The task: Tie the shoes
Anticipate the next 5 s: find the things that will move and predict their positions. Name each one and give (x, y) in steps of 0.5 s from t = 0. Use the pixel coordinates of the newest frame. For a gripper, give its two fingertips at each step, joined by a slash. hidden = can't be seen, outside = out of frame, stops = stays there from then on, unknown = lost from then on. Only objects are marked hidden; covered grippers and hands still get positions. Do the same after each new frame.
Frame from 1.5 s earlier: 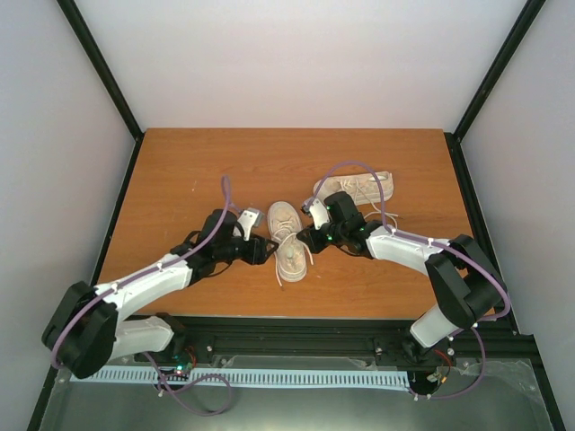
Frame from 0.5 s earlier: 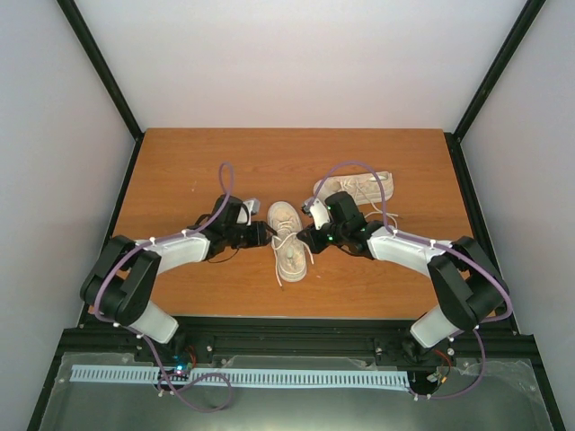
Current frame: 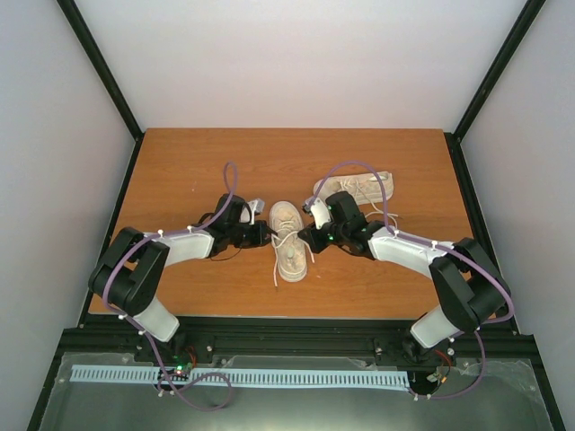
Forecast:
robot's left gripper: (276, 235)/(276, 235) (279, 232)/(279, 232) (278, 232)/(279, 232) (282, 235)/(282, 235) (269, 230)/(280, 232) (259, 230)/(270, 229) (266, 232)/(276, 231) (271, 231)/(280, 230) (274, 230)/(283, 230) (276, 232)/(285, 231) (280, 234)/(286, 232)
robot's right gripper: (299, 235)/(299, 234) (296, 227)/(296, 226) (286, 236)/(286, 235) stops

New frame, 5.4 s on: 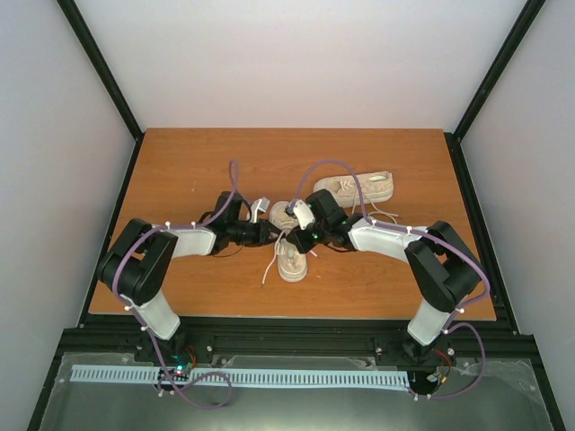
robot's left gripper: (284, 236)/(285, 236) (284, 237)/(284, 237) (283, 236)/(283, 236) (282, 236)/(283, 236) (282, 237)/(283, 237) (281, 236)/(282, 236) (278, 234)/(278, 234) (271, 236)/(272, 236) stops
robot's right gripper: (287, 239)/(288, 239) (287, 233)/(293, 229) (273, 246)/(287, 235) (274, 254)/(285, 244) (277, 249)/(279, 247) (280, 238)/(280, 237) (294, 221)/(295, 221) (305, 222)/(306, 221) (308, 222)/(309, 222) (305, 229)/(322, 224) (308, 241)/(321, 238)

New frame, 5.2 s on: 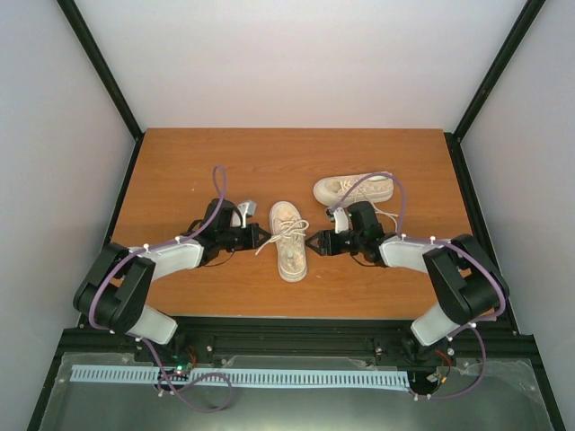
robot's left gripper: (269, 236)/(269, 236) (271, 235)/(271, 234) (273, 231)/(273, 231) (280, 229)/(280, 229) (279, 230)/(279, 230) (278, 233)/(278, 233) (278, 233)/(278, 233) (276, 233)/(276, 233) (265, 240)/(266, 240) (269, 238)/(269, 238) (271, 236)/(271, 236)
robot's right gripper: (306, 242)/(319, 240) (301, 238)/(311, 236) (305, 238)/(306, 238) (312, 257)/(315, 257) (311, 236)/(327, 232) (306, 236)/(320, 235) (302, 225)/(313, 226) (306, 227)/(306, 227) (315, 228)/(316, 228) (307, 215)/(308, 214) (296, 212)/(299, 211)

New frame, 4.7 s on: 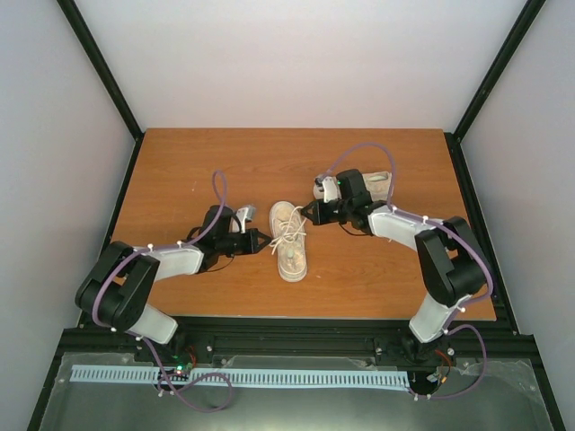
robot's left gripper: (270, 239)/(270, 239) (269, 234)/(274, 233) (263, 235)/(277, 235) (273, 248)/(278, 248) (270, 256)/(271, 256) (258, 276)/(264, 276) (258, 246)/(269, 243) (265, 235)/(274, 231) (265, 237)/(274, 232) (268, 236)/(276, 232) (273, 234)/(276, 233)
robot's right gripper: (301, 212)/(302, 212) (294, 212)/(305, 211) (304, 216)/(323, 210) (305, 224)/(324, 219) (306, 224)/(326, 218) (307, 223)/(326, 219) (300, 227)/(317, 225) (293, 224)/(309, 223) (289, 222)/(304, 221) (285, 223)/(298, 223) (287, 226)/(292, 226)

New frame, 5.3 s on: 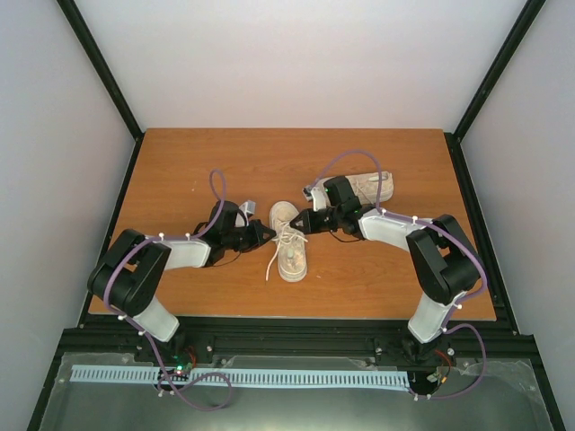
robot's left gripper: (274, 233)/(274, 233) (264, 240)/(264, 240) (267, 239)/(267, 239) (271, 235)/(271, 235) (273, 233)/(273, 233) (274, 233)/(274, 232) (269, 232)/(280, 228) (270, 231)/(284, 228) (277, 230)/(286, 230) (276, 229)/(285, 230) (275, 223)/(284, 224)
robot's right gripper: (291, 225)/(291, 225) (306, 217)/(307, 217) (300, 215)/(314, 215) (310, 238)/(322, 236) (300, 232)/(312, 228) (300, 236)/(305, 234) (307, 242)/(307, 241) (317, 258)/(317, 258) (316, 255)/(316, 255) (311, 247)/(312, 247) (308, 242)/(326, 237)

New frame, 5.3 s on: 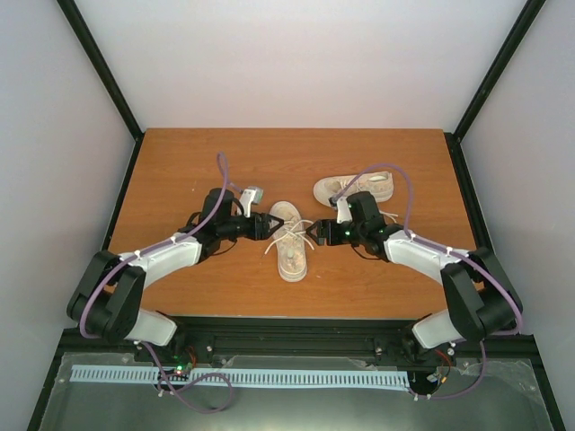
white shoelace: (291, 233) (291, 233) (290, 233) (280, 230) (276, 233) (278, 238) (278, 238) (279, 238) stops
robot's left gripper: (271, 220)/(284, 222) (268, 240)/(280, 244) (270, 241)/(270, 241) (221, 227)/(221, 227) (189, 232)/(203, 228) (217, 229)/(239, 227) (261, 234)/(278, 241) (266, 243)/(282, 252) (264, 240)/(274, 246) (271, 229)/(284, 235) (259, 243)/(273, 249)
robot's right gripper: (307, 231)/(326, 230) (304, 230)/(323, 230) (307, 225)/(326, 224) (308, 234)/(327, 231) (304, 243)/(319, 238) (310, 233)/(311, 233) (305, 230)/(319, 224) (301, 242)/(311, 238) (307, 233)/(308, 233) (307, 220)/(316, 217) (304, 225)/(319, 224)

